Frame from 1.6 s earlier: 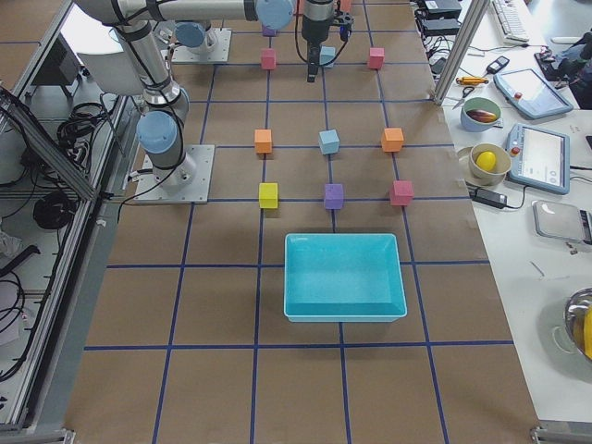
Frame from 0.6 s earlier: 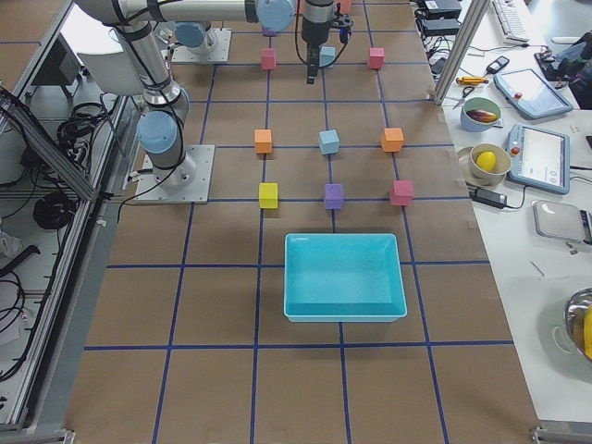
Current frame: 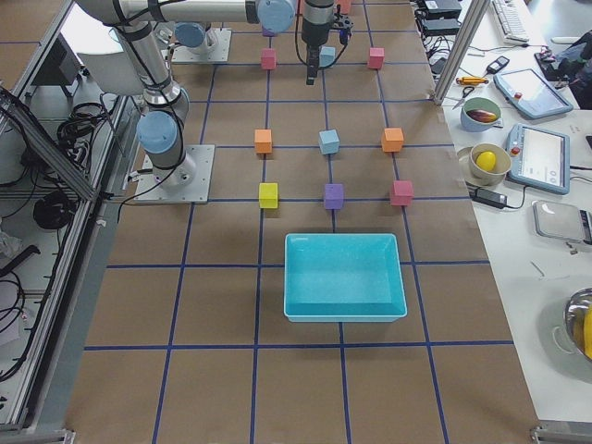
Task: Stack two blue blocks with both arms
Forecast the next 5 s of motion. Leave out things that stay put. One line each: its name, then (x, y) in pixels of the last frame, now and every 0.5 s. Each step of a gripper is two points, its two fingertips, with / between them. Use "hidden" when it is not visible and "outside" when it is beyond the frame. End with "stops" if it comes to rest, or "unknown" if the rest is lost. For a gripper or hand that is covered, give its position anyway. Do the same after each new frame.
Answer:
light blue block: (328, 142) (328, 142) (328, 142) (328, 142) (328, 142) (329, 142) (330, 142) (317, 116) (303, 106) (289, 97) (285, 95)
light blue block: (327, 56) (327, 56) (327, 56) hidden hidden hidden hidden hidden hidden (332, 42) hidden
right gripper: (310, 85)/(310, 80) (309, 90)/(311, 85) (312, 100)/(314, 94) (322, 121)/(321, 114) (332, 142)/(329, 134) (333, 145)/(330, 136) (334, 146)/(332, 137) (320, 121)/(320, 113) (306, 111)/(306, 103) (292, 101)/(292, 93) (292, 97)/(293, 90)
left gripper: outside outside outside outside (328, 45)/(328, 39) (329, 51)/(329, 45) (329, 58)/(329, 51) (329, 60)/(329, 52) (331, 54)/(331, 46) (333, 48)/(333, 40) outside

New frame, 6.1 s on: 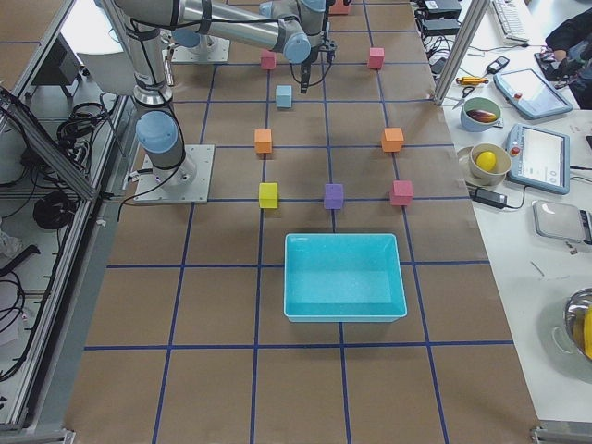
light blue block: hidden hidden (294, 65) (288, 75) (285, 79) stops
right gripper: (303, 93)/(304, 87) (315, 92)/(316, 86) (321, 90)/(323, 84) (316, 85)/(317, 79) (312, 84)/(313, 78) (308, 83)/(309, 78) stops
left gripper: outside outside (295, 70)/(296, 63) (289, 81)/(290, 72) (287, 85)/(287, 77) (288, 85)/(288, 77) (292, 82)/(292, 74) (296, 78)/(296, 70) (299, 76)/(299, 68) outside outside

